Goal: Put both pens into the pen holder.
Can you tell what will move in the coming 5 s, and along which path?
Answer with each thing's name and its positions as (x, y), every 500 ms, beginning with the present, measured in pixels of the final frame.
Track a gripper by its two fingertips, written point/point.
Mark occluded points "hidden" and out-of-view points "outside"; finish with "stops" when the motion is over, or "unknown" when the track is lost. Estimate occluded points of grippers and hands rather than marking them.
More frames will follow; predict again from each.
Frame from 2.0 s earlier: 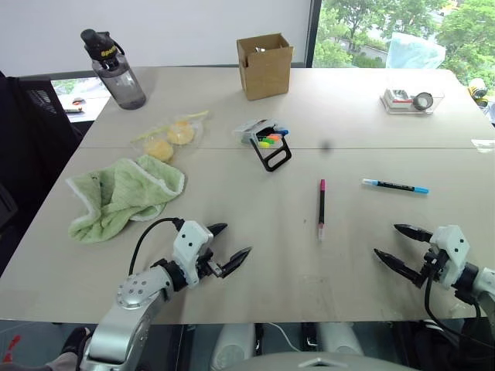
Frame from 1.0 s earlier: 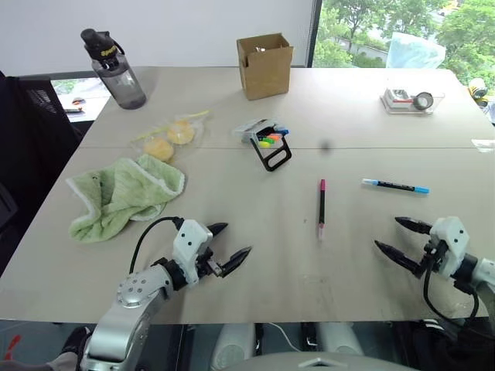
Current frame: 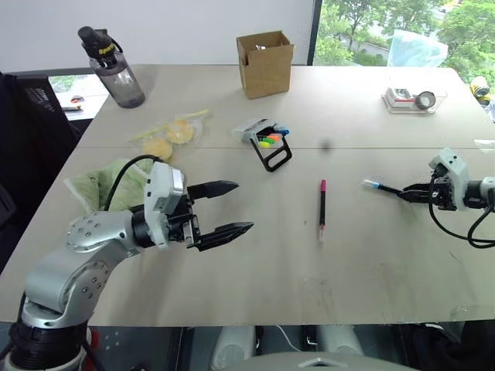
black pen with blue ends: (394, 190) (372, 188) (323, 155) (306, 143) (303, 138) (299, 132) (289, 134) (275, 136) (253, 135) stops
left gripper: (239, 185)/(254, 224) (246, 154)/(263, 169) (278, 126)/(286, 127) (298, 122)/(300, 124) (307, 122)/(307, 129) (317, 121)/(314, 134) (309, 125)/(306, 138) (295, 129)/(294, 141) (276, 107)/(288, 143) (268, 126)/(283, 161) (246, 175)/(257, 209)
right gripper: (402, 189)/(397, 195) (375, 189)/(372, 193) (326, 162)/(323, 166) (330, 161)/(325, 168) (360, 169)/(350, 181) (390, 178)/(375, 194) (401, 176)/(385, 195) (407, 173)/(389, 192) (411, 171)/(393, 189) (369, 189)/(353, 203) (330, 205)/(319, 211)

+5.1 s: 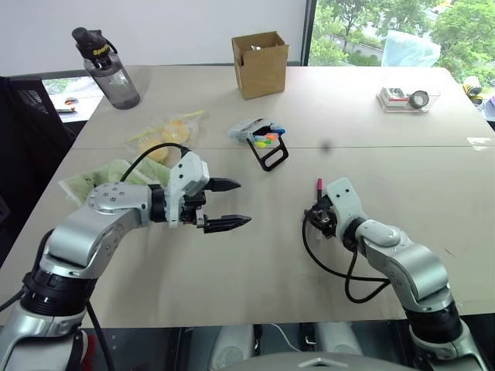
black pen with pink ends: (319, 209) (323, 201) (285, 180) (282, 173) (281, 145) (280, 124) (274, 136) (271, 135) (267, 134) (256, 133) (251, 133)
left gripper: (241, 185)/(251, 219) (259, 162)/(276, 179) (282, 151)/(286, 151) (286, 146)/(289, 146) (292, 119)/(296, 123) (304, 106)/(308, 114) (303, 124)/(306, 134) (299, 119)/(305, 136) (296, 114)/(303, 137) (281, 121)/(295, 155) (256, 166)/(277, 192)
right gripper: (323, 209)/(312, 213) (324, 200)/(319, 203) (285, 181)/(281, 185) (304, 183)/(294, 192) (352, 179)/(335, 194) (392, 171)/(376, 186) (391, 168)/(375, 182) (391, 167)/(375, 182) (391, 166)/(374, 182) (389, 178)/(373, 193) (383, 207)/(368, 222)

